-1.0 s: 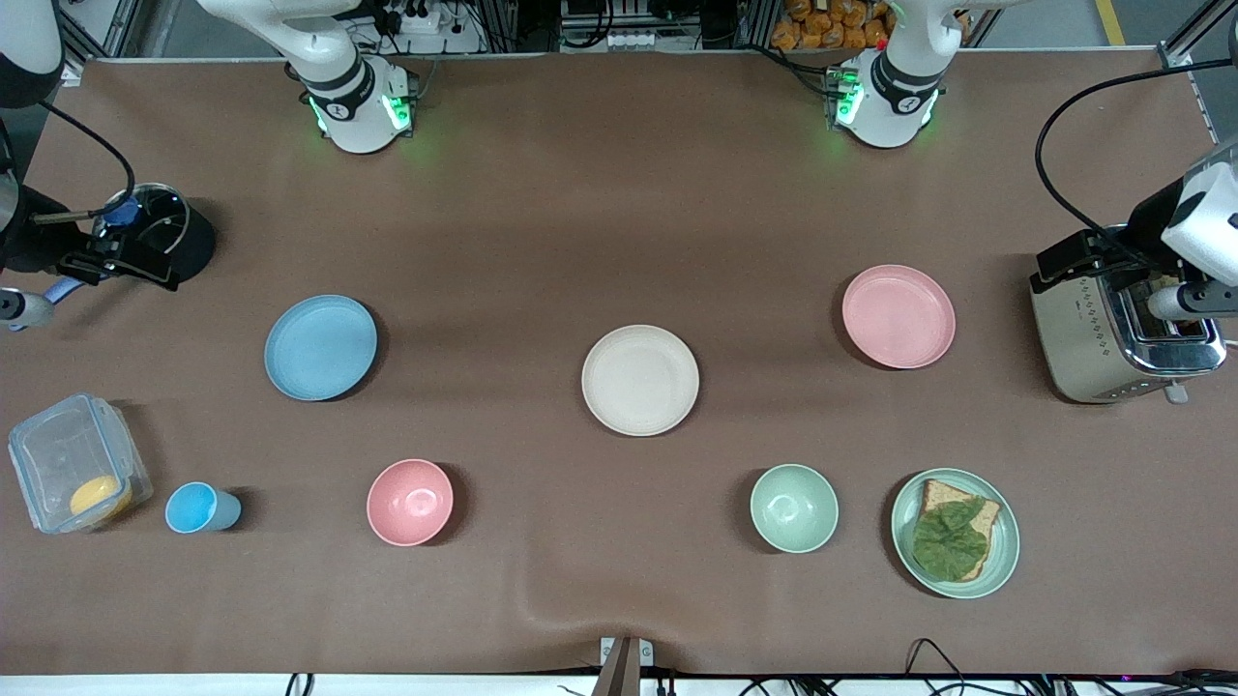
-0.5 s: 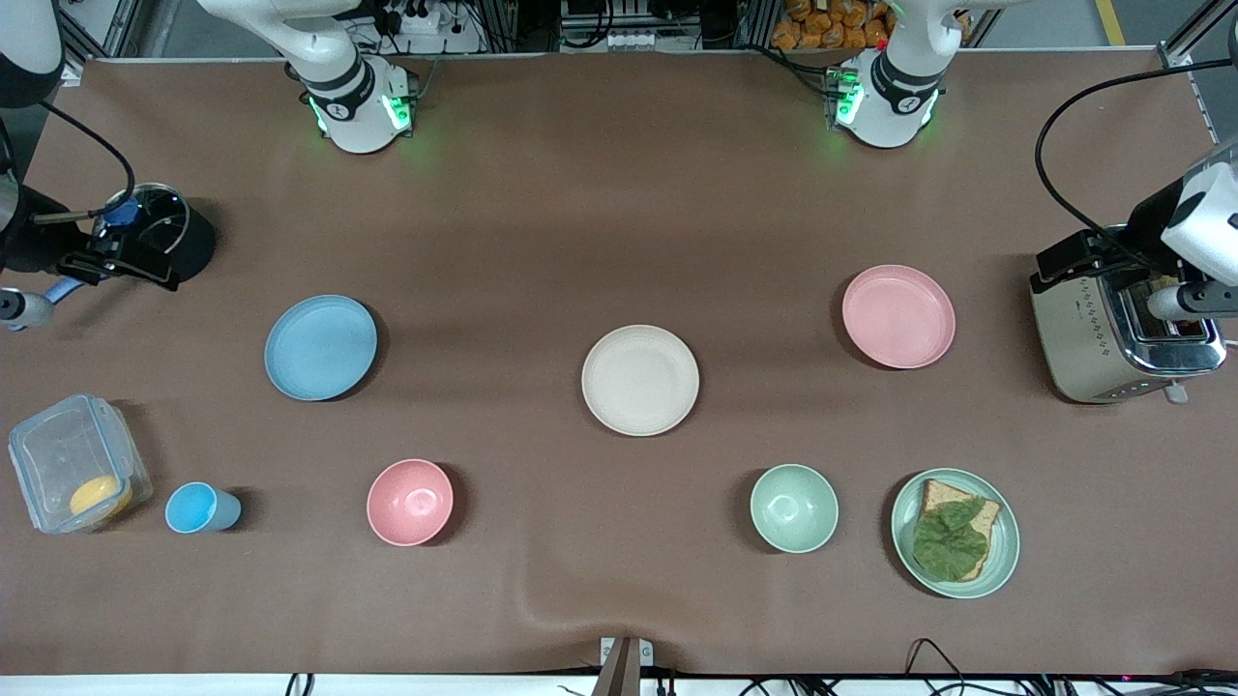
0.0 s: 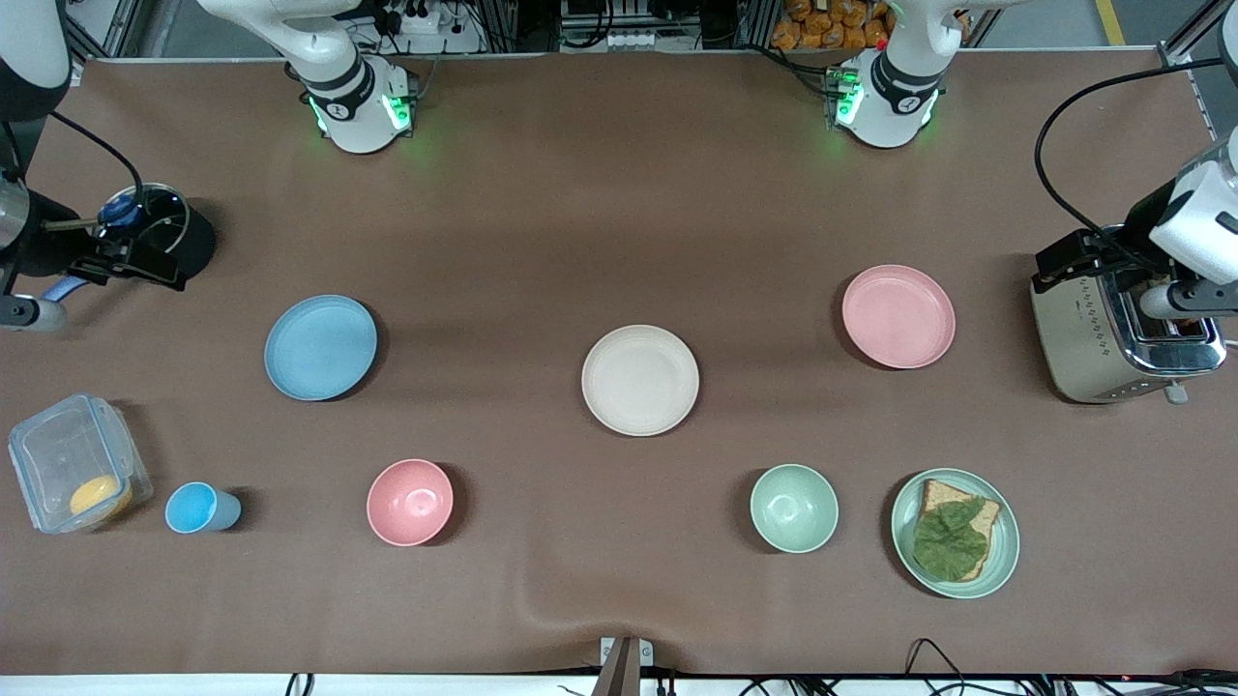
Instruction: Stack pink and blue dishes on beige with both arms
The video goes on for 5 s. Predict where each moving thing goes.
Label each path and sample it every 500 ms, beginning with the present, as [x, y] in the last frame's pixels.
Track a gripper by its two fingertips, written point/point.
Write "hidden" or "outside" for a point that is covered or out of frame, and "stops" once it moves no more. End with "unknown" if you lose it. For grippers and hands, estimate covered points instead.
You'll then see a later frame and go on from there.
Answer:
blue plate: [321, 348] [321, 348] [321, 348] [321, 348] [324, 349] [326, 349] [320, 343] [315, 340] [315, 342] [345, 343] [428, 347]
pink plate: [898, 317] [898, 317] [898, 317] [898, 317] [902, 316] [901, 318] [885, 329] [834, 341] [720, 370] [665, 397] [651, 388]
robot's left gripper: [1036, 289]/[1112, 287] [1029, 286]/[1106, 287] [956, 313]/[1023, 316] [944, 317]/[997, 324] [944, 315]/[979, 324] [947, 322]/[953, 323] [956, 327]/[958, 328] [902, 346]/[904, 347] [758, 370]/[760, 370] [704, 399]/[706, 400] [672, 389]/[696, 393]
robot's right gripper: [110, 279]/[181, 284] [144, 314]/[205, 320] [190, 361]/[234, 359] [238, 363]/[275, 357] [264, 364]/[288, 355] [279, 359]/[280, 359] [271, 352]/[272, 352] [262, 356]/[263, 355] [261, 358]/[262, 357] [273, 358]/[274, 357] [351, 354]/[352, 354]

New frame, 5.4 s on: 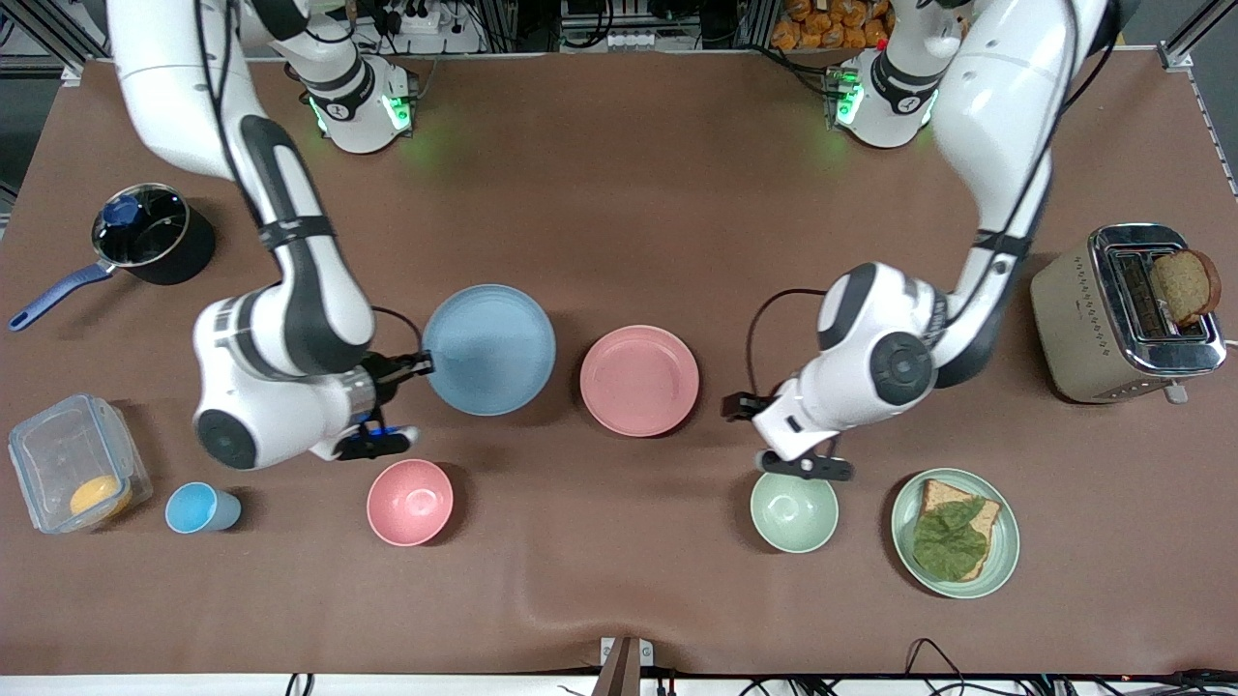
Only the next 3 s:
blue plate: [489, 350] [592, 360] [636, 363] [640, 372] stops
robot's left gripper: [729, 417]/[782, 425] [839, 400]/[905, 408] [967, 329]/[1046, 329] [1023, 315]/[1104, 317] [1017, 309]/[1099, 313] [1008, 299]/[1091, 304] [1036, 293]/[1117, 298]
robot's right gripper: [430, 355]/[431, 355] [538, 358]/[539, 357] [579, 361]/[581, 360] [579, 374]/[597, 373] [502, 390]/[553, 390] [303, 384]/[360, 385] [158, 366]/[223, 367]

